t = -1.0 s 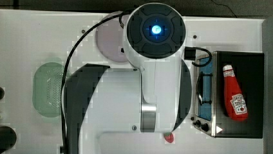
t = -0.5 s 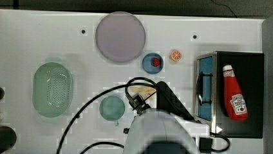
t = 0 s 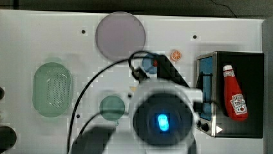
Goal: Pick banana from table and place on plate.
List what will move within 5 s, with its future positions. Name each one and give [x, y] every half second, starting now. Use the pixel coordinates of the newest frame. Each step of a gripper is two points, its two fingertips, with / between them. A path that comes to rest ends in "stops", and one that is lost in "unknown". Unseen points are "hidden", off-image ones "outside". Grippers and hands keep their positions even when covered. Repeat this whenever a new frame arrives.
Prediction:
gripper: [161, 102]/[143, 78] [150, 100]/[138, 84] [150, 99]/[138, 84] [151, 100]/[140, 87] [144, 97]/[138, 89] [144, 94]/[140, 89] [148, 103]/[143, 97] [148, 72]/[142, 66] [132, 43]/[126, 37] [127, 46]/[122, 42] [127, 43]/[117, 34]

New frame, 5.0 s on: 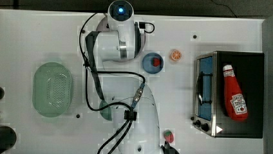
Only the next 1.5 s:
gripper: [127, 43]/[117, 34] [128, 43]/[114, 30] [141, 56]/[125, 39] [176, 89]/[159, 62]

